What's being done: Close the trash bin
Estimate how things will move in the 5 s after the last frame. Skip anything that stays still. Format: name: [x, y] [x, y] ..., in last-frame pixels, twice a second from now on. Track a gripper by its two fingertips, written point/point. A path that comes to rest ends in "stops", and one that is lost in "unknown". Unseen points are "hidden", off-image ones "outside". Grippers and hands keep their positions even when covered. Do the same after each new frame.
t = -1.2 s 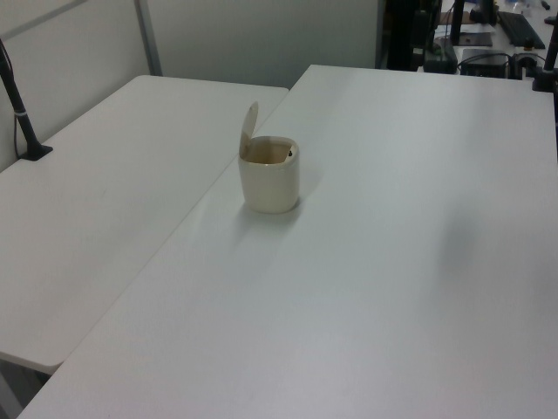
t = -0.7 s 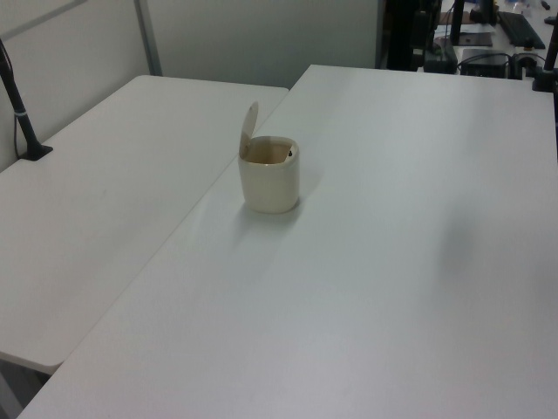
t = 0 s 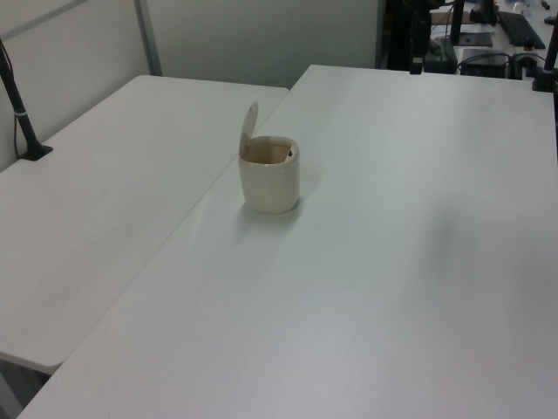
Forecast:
cream trash bin lid: [248, 129] [248, 129] [248, 129] [248, 129] [249, 129] [249, 129] [253, 130] [260, 138] [266, 146] stops
gripper: [416, 58]/[415, 73] [355, 72]/[350, 76] [290, 77]/[290, 77] [253, 86]/[253, 86] [246, 97]/[246, 96] [245, 103]/[245, 103] [249, 109]/[249, 109] [267, 125]/[266, 125] [280, 140]/[280, 140] [285, 148]/[284, 147] [293, 120]/[293, 120]

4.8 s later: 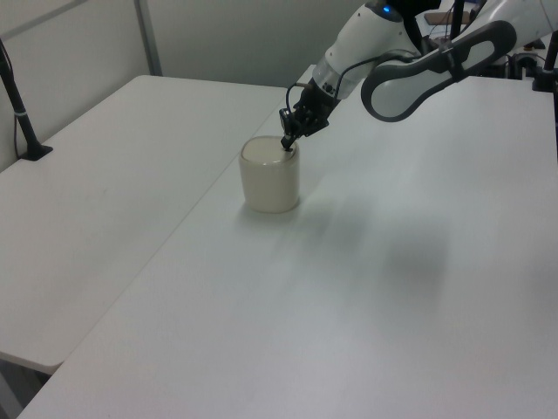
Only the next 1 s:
gripper: [285, 146]/[284, 146] [328, 90]/[326, 90] [413, 62]/[385, 71]

